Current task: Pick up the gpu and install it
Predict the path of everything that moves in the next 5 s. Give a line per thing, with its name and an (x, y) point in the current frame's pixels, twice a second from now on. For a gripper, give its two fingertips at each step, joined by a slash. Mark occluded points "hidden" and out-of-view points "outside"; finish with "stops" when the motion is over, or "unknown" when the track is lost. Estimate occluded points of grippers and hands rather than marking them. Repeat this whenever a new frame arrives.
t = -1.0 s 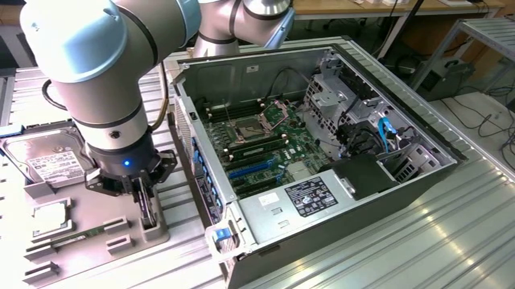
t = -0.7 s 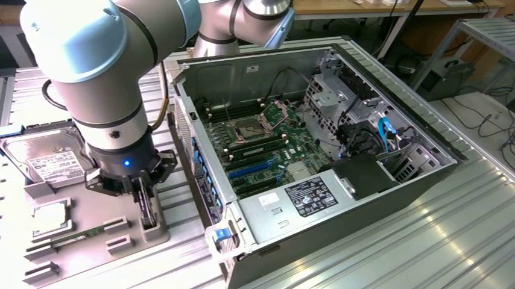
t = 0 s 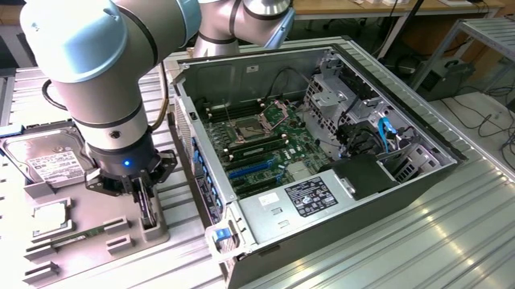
graphics card: (142, 195) (141, 193) (140, 190) (139, 188) (138, 186) (137, 184) (137, 183) (136, 182) (136, 180) (134, 177) (133, 173)
gripper: (150, 195)/(139, 199) (149, 194)/(139, 198) (148, 191)/(137, 194) (148, 188)/(136, 191) (147, 186)/(136, 190) (147, 185)/(135, 188) (146, 184)/(135, 188) (146, 183)/(135, 186) (146, 181)/(134, 185) (145, 179)/(133, 182) (143, 175)/(131, 178)

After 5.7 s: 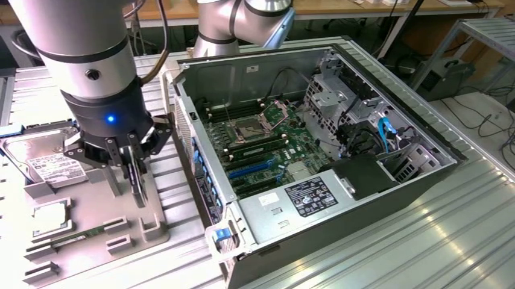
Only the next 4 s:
graphics card: (131, 169) (130, 166) (130, 163) (128, 158) (126, 154) (125, 150) (123, 144) (121, 139) (120, 135)
gripper: (142, 171)/(130, 174) (142, 169)/(129, 172) (141, 166)/(128, 169) (139, 161)/(126, 164) (138, 158)/(125, 161) (137, 154)/(124, 158) (136, 149)/(122, 153) (134, 144)/(120, 147) (133, 140)/(119, 144)

